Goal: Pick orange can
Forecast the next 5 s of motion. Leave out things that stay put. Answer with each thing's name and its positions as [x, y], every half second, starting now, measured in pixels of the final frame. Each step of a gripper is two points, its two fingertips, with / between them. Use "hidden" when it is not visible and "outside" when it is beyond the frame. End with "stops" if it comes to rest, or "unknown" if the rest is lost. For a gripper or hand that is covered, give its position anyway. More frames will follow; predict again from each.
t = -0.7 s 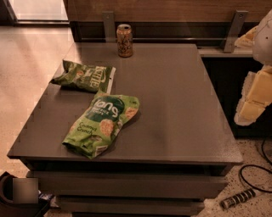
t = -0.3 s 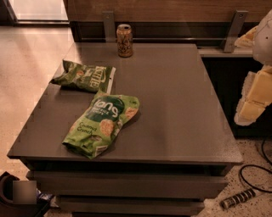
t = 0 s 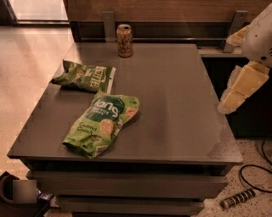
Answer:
robot gripper with yellow fingers: [221, 110]/[228, 40] [181, 75]/[206, 26] [161, 57]/[194, 19] [152, 49]/[187, 16] [144, 43]/[178, 15] [134, 42]/[166, 17] [123, 40]/[154, 19] [115, 39]/[144, 22] [111, 41]/[138, 27] [110, 41]/[129, 31] [112, 39]/[121, 33]

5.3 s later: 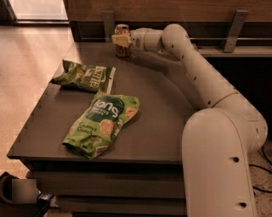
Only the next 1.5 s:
orange can: [123, 41] [122, 40] [123, 40] [135, 32]
robot gripper with yellow fingers: [113, 38]/[119, 34] [112, 38]/[118, 34] [113, 37]/[119, 33] [124, 30]/[130, 25]

